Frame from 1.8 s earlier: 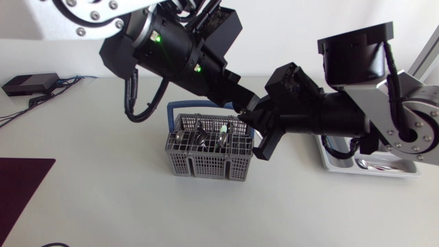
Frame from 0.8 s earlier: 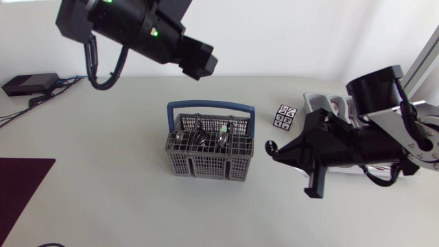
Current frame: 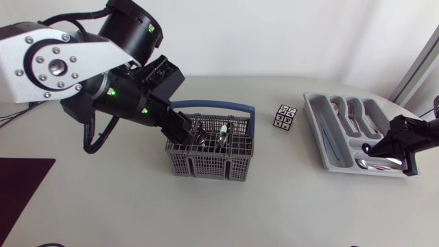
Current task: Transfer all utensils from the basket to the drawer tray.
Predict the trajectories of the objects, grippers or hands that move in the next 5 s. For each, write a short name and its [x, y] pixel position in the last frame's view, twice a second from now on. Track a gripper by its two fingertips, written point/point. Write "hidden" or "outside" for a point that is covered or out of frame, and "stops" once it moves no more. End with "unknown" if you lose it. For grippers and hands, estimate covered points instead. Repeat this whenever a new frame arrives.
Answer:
gray cutlery basket with blue handle: [211, 143] [211, 143] [211, 143] [211, 143] [211, 143] [212, 144] [218, 144] stops
metal spoon: [381, 154] [383, 162] stops
metal spoon: [202, 141] [202, 141] [202, 141] hidden hidden hidden [209, 138] [205, 131] [219, 114] [232, 115] [243, 121]
metal spoon: [202, 136] [202, 136] [202, 136] hidden hidden hidden [211, 138] [211, 138] hidden hidden [211, 138]
robot's left gripper: [174, 115]/[191, 130] [182, 121]/[198, 137] [186, 122]/[200, 136] [192, 131]/[204, 144] [198, 133]/[204, 140] [201, 135]/[202, 135] [198, 126]/[199, 126] [191, 109]/[192, 109] [199, 94]/[200, 95] [222, 100]/[222, 101] [225, 100]/[226, 101]
robot's right gripper: [367, 157]/[367, 156] [372, 163]/[372, 160] [371, 165]/[371, 147] [352, 172]/[353, 144] [342, 179]/[343, 150] [339, 179]/[339, 149] [333, 181]/[334, 151] [317, 173]/[321, 142] [298, 156]/[309, 124] [257, 141]/[273, 109] [232, 128]/[240, 115]

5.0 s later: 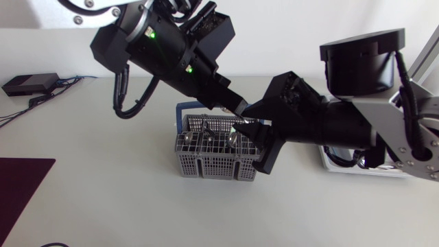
metal spoon: [243, 121] [242, 124] [239, 134] [306, 141] [363, 156] [383, 158] [382, 163] stops
robot's left gripper: [225, 100]/[226, 101] [223, 101]/[224, 101] [218, 68]/[236, 77] [172, 85]/[188, 100] [156, 105]/[171, 120] [159, 109]/[173, 124] [158, 116]/[172, 131] [152, 121]/[166, 136] [149, 125]/[164, 138] [147, 126]/[161, 138] [148, 130]/[162, 141]
robot's right gripper: [232, 128]/[240, 115] [232, 117]/[233, 115] [235, 130]/[235, 130] [298, 140]/[298, 140] [359, 153]/[359, 153] [376, 160]/[376, 160] [379, 164]/[378, 154] [328, 138]/[329, 122] [236, 128]/[245, 114] [199, 128]/[213, 120] [182, 130]/[198, 121]

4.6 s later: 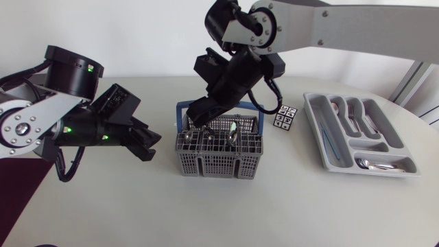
robot's left gripper: [148, 126]/[162, 138] [148, 131]/[162, 143] [150, 130]/[163, 141] [152, 134]/[165, 145] [150, 134]/[163, 145] [151, 134]/[164, 145] [151, 135]/[164, 146] [152, 135]/[165, 146] [155, 136]/[168, 147] stops
robot's right gripper: [195, 128]/[209, 120] [181, 133]/[197, 124] [177, 135]/[192, 128] [181, 139]/[193, 134] [187, 141]/[198, 135] [185, 136]/[195, 131] [184, 136]/[193, 132] [184, 136]/[186, 135] [183, 135]/[183, 134] [183, 124]/[184, 124] [182, 125]/[182, 125]

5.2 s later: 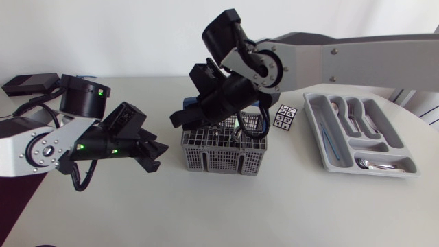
metal spoon: [194, 134] [192, 129] [193, 126] [195, 120] [209, 119] [304, 130] [368, 150] [375, 157] [381, 164] stops
robot's left gripper: [157, 137]/[169, 148] [159, 139]/[171, 150] [159, 140]/[171, 152] [161, 142]/[173, 153] [161, 142]/[173, 154] [177, 132]/[189, 146] [193, 126]/[205, 140] [195, 128]/[207, 142] [204, 128]/[217, 143] [217, 125]/[220, 134] [215, 119]/[216, 127]
robot's right gripper: [184, 129]/[184, 129] [185, 123]/[185, 123] [188, 120]/[188, 120] [186, 108]/[186, 108] [205, 106]/[205, 106] [308, 122]/[308, 122] [388, 144]/[388, 144] [393, 160]/[393, 160] [370, 162]/[394, 160] [342, 147]/[370, 136] [321, 148]/[346, 132]

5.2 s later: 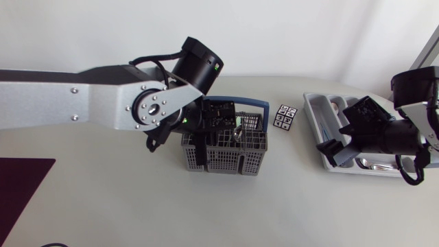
metal spoon: hidden hidden hidden [217, 134] [218, 133] [219, 132] [218, 122] [216, 109] [225, 117] [234, 126] [236, 130]
robot's left gripper: [218, 122]/[218, 131] [220, 115]/[220, 125] [220, 115]/[219, 124] [216, 120]/[215, 129] [215, 123]/[215, 128] [217, 127]/[217, 127] [217, 110]/[217, 110] [208, 86]/[208, 86] [213, 104]/[213, 104] [219, 108]/[219, 108] [218, 110]/[218, 110]
robot's right gripper: [315, 150]/[339, 133] [308, 155]/[331, 137] [298, 159]/[320, 141] [298, 158]/[320, 140] [297, 161]/[319, 142] [295, 162]/[317, 143] [293, 164]/[315, 144] [291, 162]/[315, 141] [272, 159]/[296, 135] [234, 141]/[257, 116] [221, 127]/[233, 114]

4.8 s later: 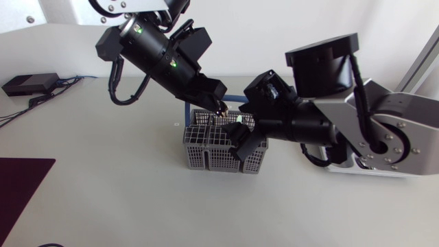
metal spoon: [236, 129] [237, 130] [236, 135] [293, 144] [350, 153] [385, 161] [381, 164] stops
robot's left gripper: [217, 110]/[217, 110] [218, 110]/[218, 110] [213, 80]/[235, 84] [210, 78]/[238, 88] [198, 82]/[225, 97] [203, 93]/[229, 113] [203, 97]/[229, 118] [200, 102]/[224, 126] [196, 112]/[219, 138] stops
robot's right gripper: [221, 129]/[240, 110] [224, 123]/[227, 120] [226, 132]/[226, 132] [288, 150]/[288, 150] [350, 158]/[350, 158] [375, 164]/[375, 163] [377, 169]/[377, 162] [336, 146]/[336, 136] [261, 132]/[265, 125] [238, 129]/[245, 126] [233, 131]/[239, 129]

